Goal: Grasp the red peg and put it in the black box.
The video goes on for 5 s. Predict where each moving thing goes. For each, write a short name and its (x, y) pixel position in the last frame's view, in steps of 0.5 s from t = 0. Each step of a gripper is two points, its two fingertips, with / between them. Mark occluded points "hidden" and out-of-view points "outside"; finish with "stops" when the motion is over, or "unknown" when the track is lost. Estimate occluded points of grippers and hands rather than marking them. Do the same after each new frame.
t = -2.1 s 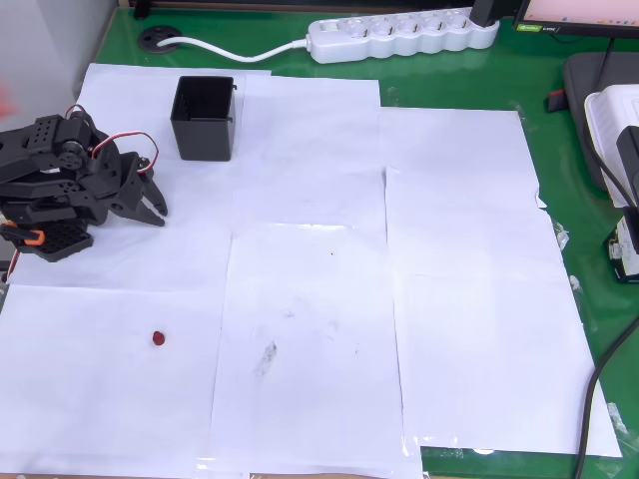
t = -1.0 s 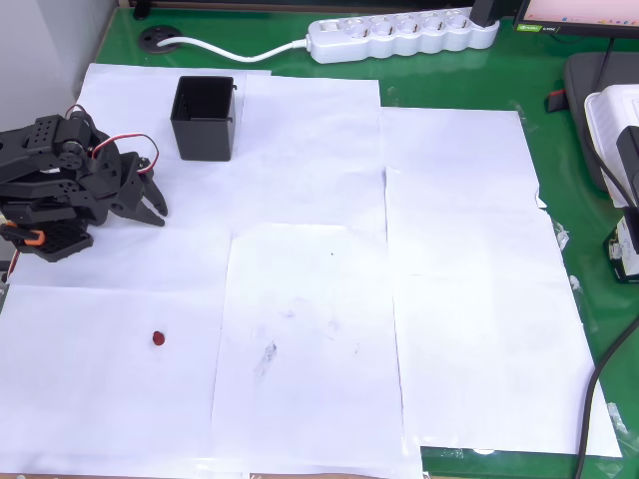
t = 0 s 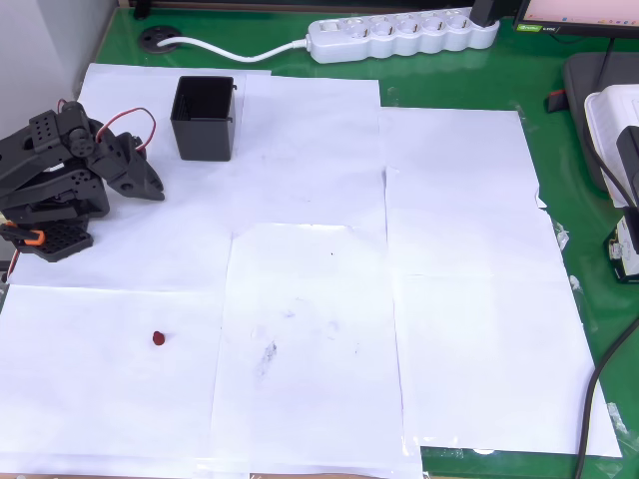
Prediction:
black gripper: (164, 199)/(163, 190) (185, 210)/(185, 200) (206, 222)/(208, 211) (218, 242)/(222, 231) (216, 274)/(222, 263) (215, 295)/(221, 284) (204, 302)/(211, 292) (191, 312)/(200, 301) (159, 342)/(169, 332) (160, 343)/(179, 327) (152, 354)/(201, 314)

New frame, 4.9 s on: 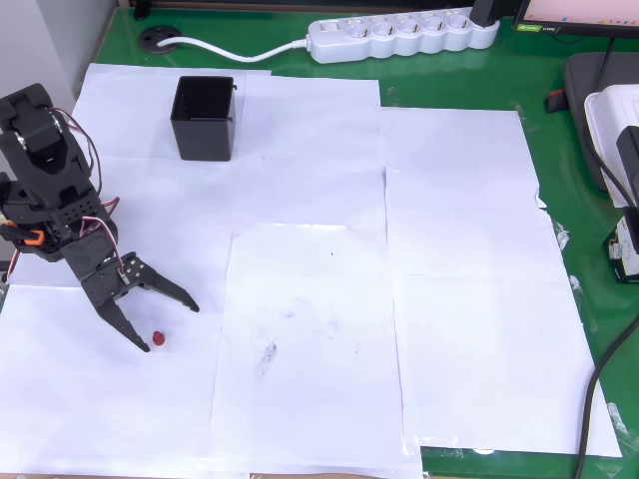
red peg: (159, 338) (159, 338) (159, 339) (165, 345) (177, 359) (187, 371) (198, 383) (206, 392) stops
black gripper: (149, 350)/(198, 310) (163, 371)/(212, 330) (176, 386)/(225, 342) (187, 396)/(235, 351) (199, 412)/(247, 366) (211, 424)/(259, 376) (224, 435)/(271, 386) (231, 443)/(279, 392) (215, 427)/(264, 376) (200, 411)/(249, 361) (190, 403)/(241, 350)

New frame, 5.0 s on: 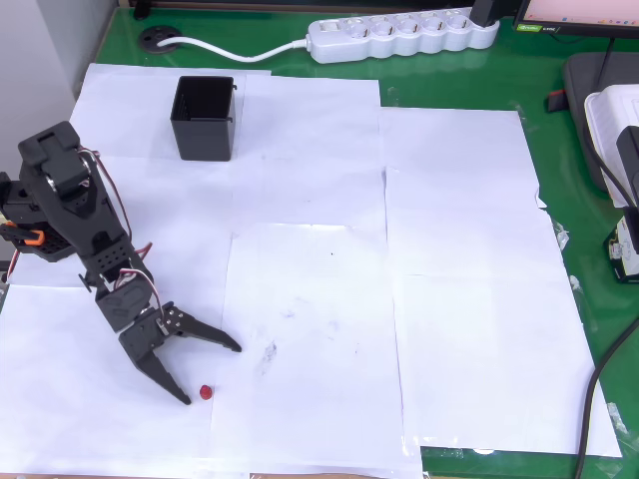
red peg: (206, 392) (206, 392) (206, 392) (206, 392) (207, 384) (208, 366) (206, 369) (206, 369) (206, 369) (206, 369) (204, 361)
black gripper: (190, 403)/(241, 350) (195, 408)/(246, 354) (199, 409)/(250, 354) (201, 405)/(251, 349) (206, 400)/(244, 357) (215, 392)/(226, 380) (195, 403)/(234, 368) (189, 388)/(233, 345) (194, 382)/(235, 341) (201, 380)/(230, 355) (208, 376)/(221, 364)

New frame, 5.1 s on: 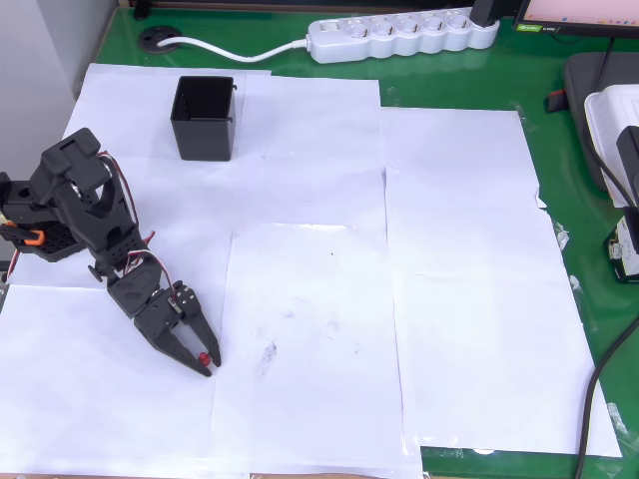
red peg: (204, 359) (204, 359) (204, 359) (205, 358) (213, 351) (217, 346) (213, 252) (203, 100) (202, 84) (205, 101) hidden
black gripper: (210, 375)/(219, 365) (194, 380)/(224, 356) (194, 375)/(223, 351) (199, 369)/(225, 348) (210, 361)/(221, 349) (214, 356)/(225, 344) (211, 263)/(220, 249) (202, 112)/(206, 98) (199, 93)/(204, 80) (198, 108)/(204, 96) (201, 108)/(205, 94)

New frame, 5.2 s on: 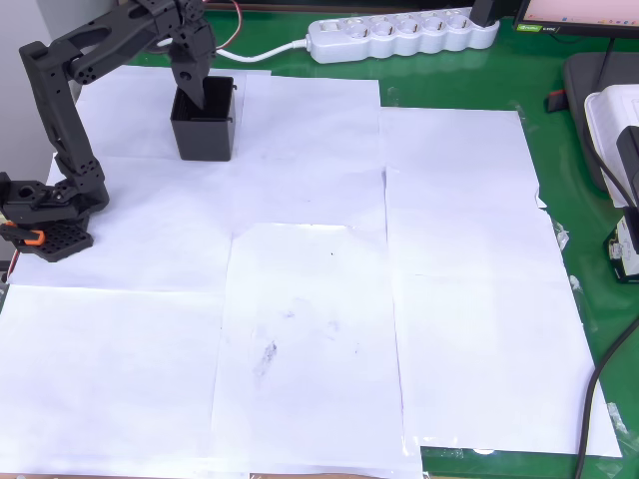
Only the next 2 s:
black gripper: (202, 109)/(206, 94) (213, 118)/(218, 105) (225, 186)/(230, 175) (186, 244)/(191, 233) (157, 248)/(161, 238)

